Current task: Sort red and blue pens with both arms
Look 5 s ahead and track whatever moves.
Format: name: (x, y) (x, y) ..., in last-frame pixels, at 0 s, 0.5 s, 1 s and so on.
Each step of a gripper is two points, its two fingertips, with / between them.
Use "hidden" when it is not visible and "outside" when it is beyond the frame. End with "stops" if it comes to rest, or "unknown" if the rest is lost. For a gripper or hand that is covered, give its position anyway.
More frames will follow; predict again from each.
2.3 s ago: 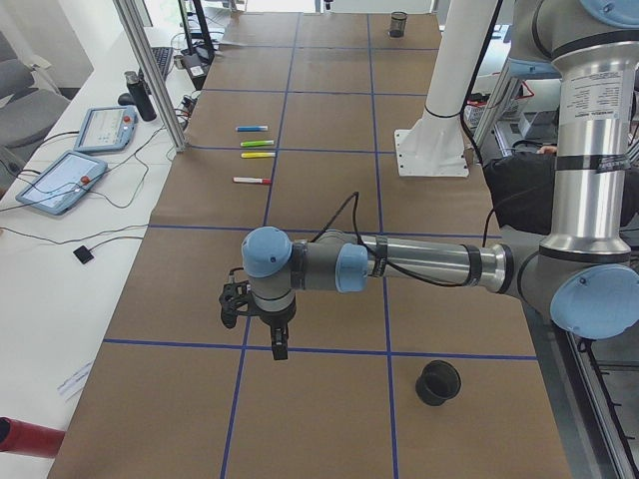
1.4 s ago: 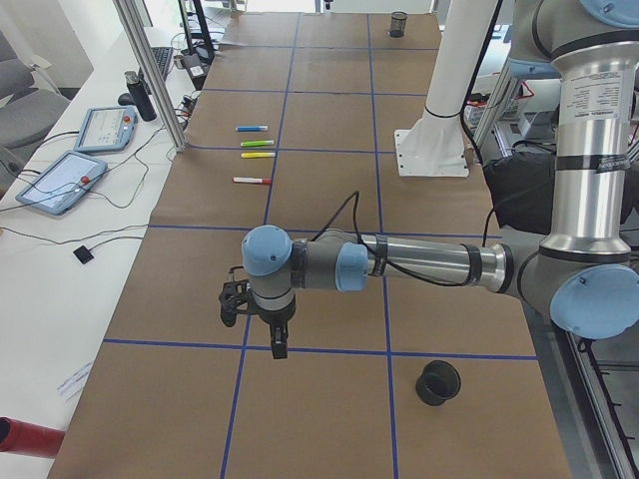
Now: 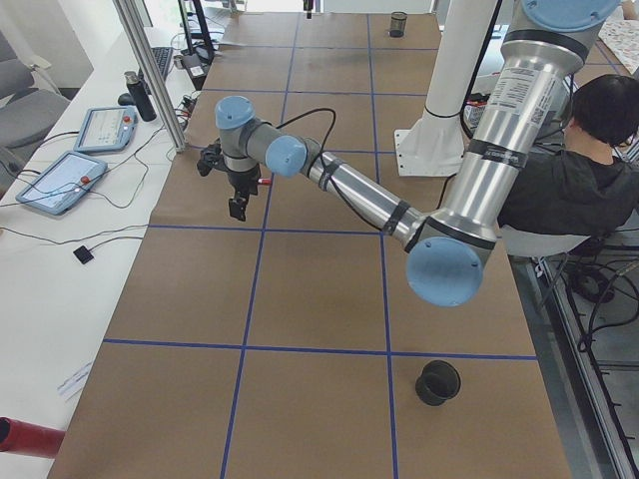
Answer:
white marker with red cap: (252, 181) (252, 181) (252, 181) (252, 181) (252, 181) (252, 180) (252, 178) (252, 176) (243, 176) (228, 183) (210, 206)
robot's left gripper: (242, 217)/(253, 193) (250, 182)/(259, 163) (246, 173)/(253, 156) (254, 181)/(260, 164) (258, 184)/(263, 169) (259, 185)/(263, 174) (260, 185)/(263, 176) (261, 181)/(262, 178) (254, 174)/(254, 171) (240, 183)/(240, 179) (222, 206)/(222, 202)
robot's right gripper: (308, 21)/(305, 14) (299, 27)/(293, 20) (297, 32)/(292, 25) (292, 39)/(291, 33) (292, 40)/(291, 34) (292, 41)/(291, 34) (291, 42)/(291, 35) (291, 42)/(290, 36) (286, 44)/(287, 38) (273, 68)/(275, 61) (260, 92)/(261, 82)

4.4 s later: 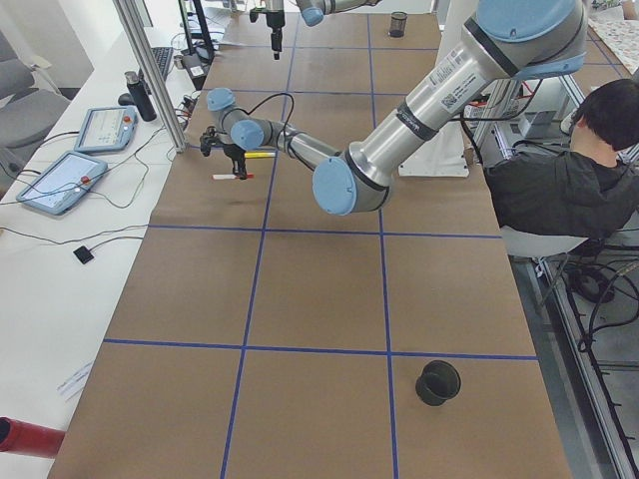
white marker with red cap: (233, 177) (215, 200) (201, 218) (194, 226) (193, 233) (200, 238) (208, 244) (217, 250) (223, 254) (223, 256) (223, 265)
blue marker: hidden hidden (252, 129) (252, 129) (252, 129) (252, 129) (252, 129) (252, 129) (251, 128) (249, 125) (244, 118)
robot's left gripper: (243, 179)/(244, 176) (226, 198)/(225, 194) (212, 221)/(212, 217) (205, 227)/(206, 223) (207, 236)/(207, 231) (212, 241)/(213, 236) (227, 247)/(227, 242) (236, 252)/(236, 247) (237, 256)/(237, 251) (238, 258)/(238, 253) (238, 262)/(239, 257)
robot's right gripper: (277, 60)/(280, 53) (262, 87)/(264, 78) (258, 106)/(260, 94) (260, 124)/(261, 112) (260, 127)/(262, 117) (261, 128)/(262, 119) (262, 129)/(263, 120) (265, 132)/(265, 123) (265, 132)/(266, 125) (264, 130)/(265, 127) (256, 122)/(257, 120)

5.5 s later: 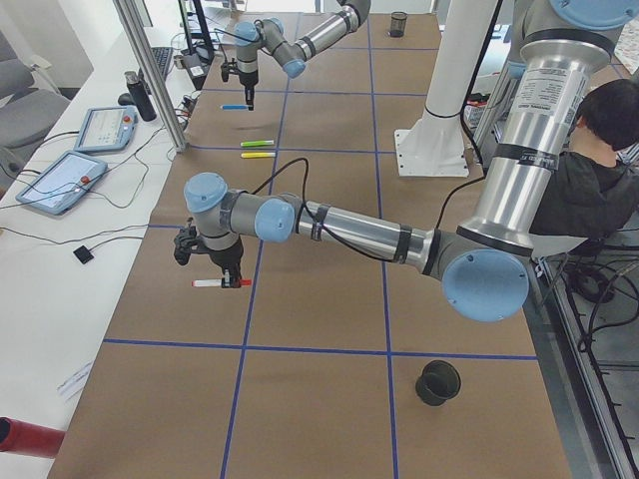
white marker with red cap: (222, 282) (244, 317) (302, 363) (353, 385) (389, 387) hidden hidden hidden hidden (441, 373) (438, 373)
blue marker: (237, 107) (233, 95) (231, 78) (231, 66) (234, 57) (240, 43) (246, 28) (253, 19) (258, 16) (262, 14) (263, 14)
robot's left gripper: (237, 286)/(238, 281) (260, 319)/(260, 313) (314, 361)/(312, 354) (381, 381)/(376, 375) (417, 351)/(410, 348) (443, 345)/(436, 343) (448, 348)/(441, 347) (443, 345)/(436, 344) (445, 338)/(438, 338) (445, 335)/(438, 335) (448, 336)/(433, 336)
robot's right gripper: (251, 110)/(251, 108) (247, 99)/(247, 97) (243, 80)/(244, 78) (245, 67)/(246, 65) (249, 63)/(249, 61) (253, 51)/(253, 49) (260, 32)/(259, 29) (269, 16)/(268, 13) (273, 13)/(272, 11) stops

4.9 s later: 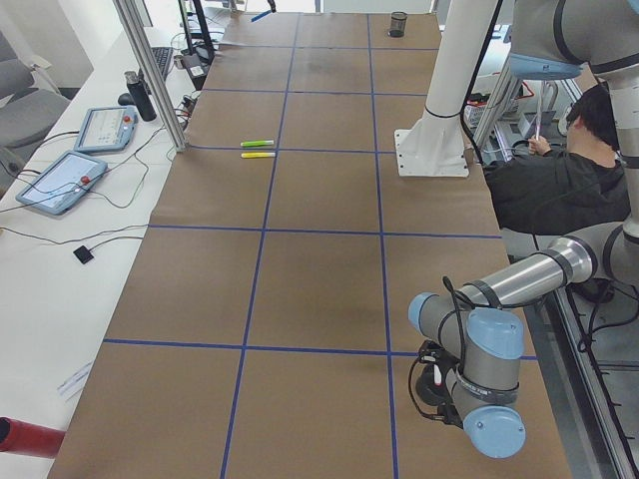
blue marker: (263, 14) (267, 11) (288, 8) (306, 4) (315, 1) hidden hidden hidden (400, 5) (400, 21) (400, 21)
robot's left gripper: (446, 335)/(436, 336) (460, 339)/(423, 340) (440, 339)/(402, 338) (396, 332)/(357, 328) (357, 328)/(317, 320) (328, 325)/(291, 309) (309, 325)/(278, 300) (286, 316)/(258, 288) (278, 315)/(250, 286) stops
robot's right gripper: (275, 14)/(274, 12) (280, 11)/(279, 9) (301, 5)/(300, 3) (321, 4)/(322, 2) outside outside outside outside outside outside outside

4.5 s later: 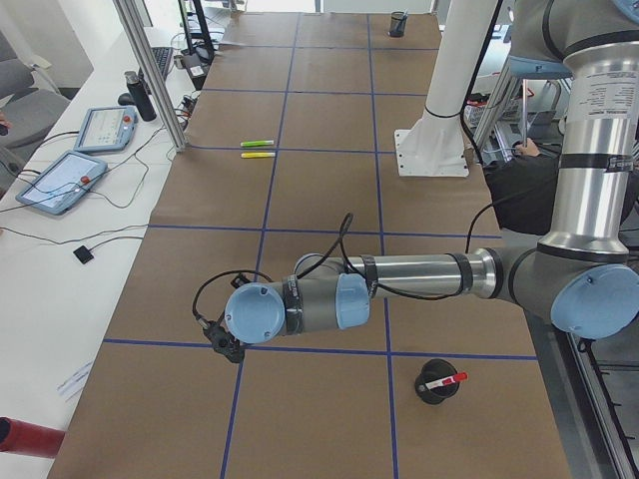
robot's left gripper: (278, 316)/(250, 288) (278, 318)/(251, 290) (264, 314)/(242, 284) (248, 327)/(235, 295) (241, 340)/(239, 306) (247, 345)/(247, 311) (248, 339)/(248, 305) (249, 338)/(248, 304) (246, 333)/(247, 300) (248, 326)/(250, 292) (256, 333)/(261, 299)
robot's right gripper: outside outside outside outside (328, 1)/outside (314, 11)/(318, 4) (304, 12)/(308, 6) stops

